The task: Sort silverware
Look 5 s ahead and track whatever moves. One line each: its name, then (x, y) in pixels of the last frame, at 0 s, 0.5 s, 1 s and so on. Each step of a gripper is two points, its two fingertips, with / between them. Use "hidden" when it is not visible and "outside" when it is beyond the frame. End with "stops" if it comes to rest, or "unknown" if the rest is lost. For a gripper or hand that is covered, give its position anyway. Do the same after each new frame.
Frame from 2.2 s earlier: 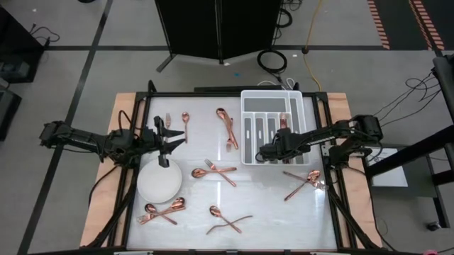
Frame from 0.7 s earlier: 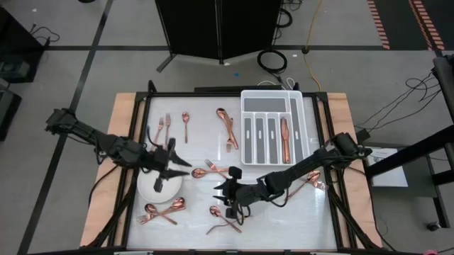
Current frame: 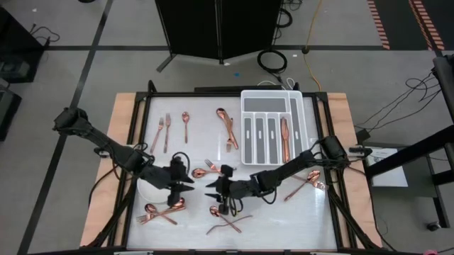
robot's left gripper: (194, 183)/(194, 189) (194, 178)/(194, 184) (197, 153)/(198, 159) (187, 144)/(191, 148) (186, 128)/(190, 131) (191, 127)/(194, 131) (193, 116)/(196, 120) (191, 113)/(195, 117) (192, 114)/(195, 118) stops
robot's right gripper: (205, 193)/(206, 187) (205, 193)/(206, 187) (216, 167)/(218, 161) (223, 160)/(225, 155) (228, 138)/(231, 134) (230, 122)/(233, 118) (233, 131)/(237, 126) (233, 134)/(236, 130) (228, 137)/(231, 133) (231, 133)/(235, 130) (232, 138)/(235, 134)

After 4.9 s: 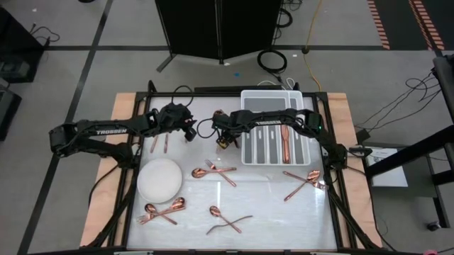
copper knife: (230, 128) (231, 128) (233, 127) (233, 127) (233, 127) (233, 127) (231, 132) (231, 137) (231, 137) (233, 146) (237, 159)
robot's right gripper: (231, 137)/(235, 133) (234, 137)/(235, 136) (234, 135)/(234, 135) (237, 134)/(237, 134) (238, 140)/(238, 140) (240, 144)/(240, 144) (237, 154)/(237, 154) (239, 143)/(239, 143) (240, 142)/(240, 142) (239, 150)/(239, 150) (242, 166)/(242, 166)

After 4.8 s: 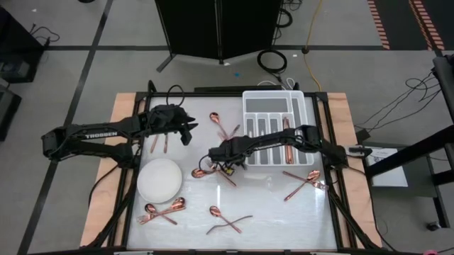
copper knife: (233, 152) (243, 170) (249, 183) stops
robot's left gripper: (195, 119)/(198, 124) (195, 120)/(197, 125) (195, 120)/(197, 125) (205, 126)/(207, 131) (217, 153)/(217, 159) (222, 168)/(220, 175) (237, 175)/(234, 181) (240, 179)/(237, 185) (236, 190)/(232, 195) (243, 196)/(238, 200) (247, 183)/(244, 188)
robot's right gripper: (239, 159)/(239, 159) (252, 177)/(252, 177) (260, 192)/(260, 192) (261, 200)/(261, 200) (262, 219)/(262, 219) (263, 215)/(263, 215) (265, 216)/(265, 216) (265, 219)/(265, 219) (253, 227)/(253, 227) (260, 220)/(260, 220) (265, 212)/(265, 212)

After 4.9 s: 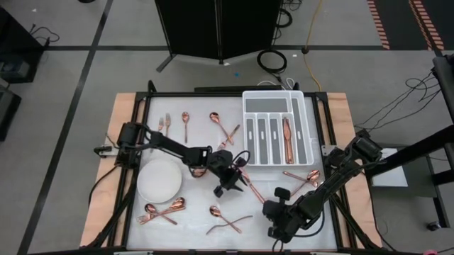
robot's left gripper: (247, 186)/(243, 190) (246, 180)/(242, 185) (244, 174)/(241, 179) (243, 174)/(240, 179) (244, 174)/(241, 179) (246, 180)/(243, 185) (246, 180)/(242, 185) (247, 175)/(244, 180) (246, 174)/(244, 177) (243, 176)/(243, 176) (242, 180)/(242, 180)
robot's right gripper: (265, 212)/(265, 212) (268, 206)/(268, 206) (266, 205)/(266, 205) (267, 204)/(267, 204) (267, 207)/(267, 207) (270, 211)/(270, 211) (267, 208)/(267, 208) (266, 206)/(266, 206) (257, 190)/(257, 190) (257, 189)/(257, 189) (261, 197)/(261, 197)

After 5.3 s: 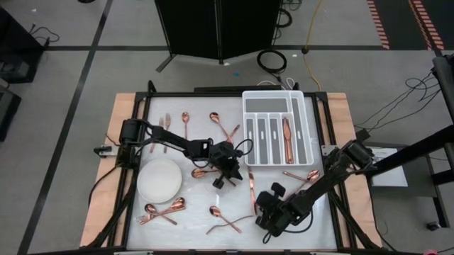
copper knife: (253, 191) (251, 192) (251, 192) (252, 192) (255, 199) (265, 213) (266, 210) (263, 209) (259, 202) (254, 193) (250, 189)
robot's left gripper: (242, 180)/(242, 180) (243, 190)/(243, 190) (238, 202)/(238, 202) (239, 201)/(239, 201) (238, 201)/(238, 201) (237, 201)/(237, 201) (236, 201)/(236, 201) (237, 201)/(237, 201) (237, 201)/(237, 201) (237, 202)/(237, 202) (237, 205)/(237, 205)
robot's right gripper: (256, 205)/(256, 205) (258, 185)/(258, 185) (256, 179)/(256, 179) (255, 175)/(255, 175) (258, 185)/(258, 185) (266, 194)/(266, 194) (266, 221)/(266, 221) (263, 219)/(263, 219) (256, 206)/(256, 206) (256, 195)/(256, 195) (248, 189)/(248, 189)

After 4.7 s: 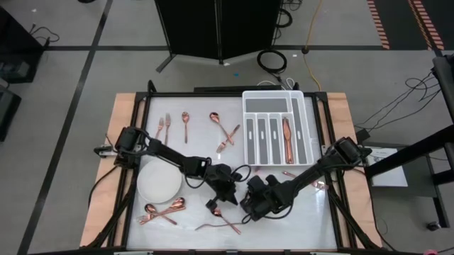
copper knife: (251, 189) (250, 188) (251, 185) (260, 190) (269, 201) stops
robot's right gripper: (250, 190)/(250, 190) (249, 185)/(249, 185) (255, 170)/(255, 170) (265, 183)/(265, 183) (272, 185)/(272, 185) (269, 213)/(269, 213) (266, 222)/(266, 222) (257, 210)/(257, 210) (273, 227)/(273, 227) (265, 223)/(265, 223) (249, 208)/(249, 208)

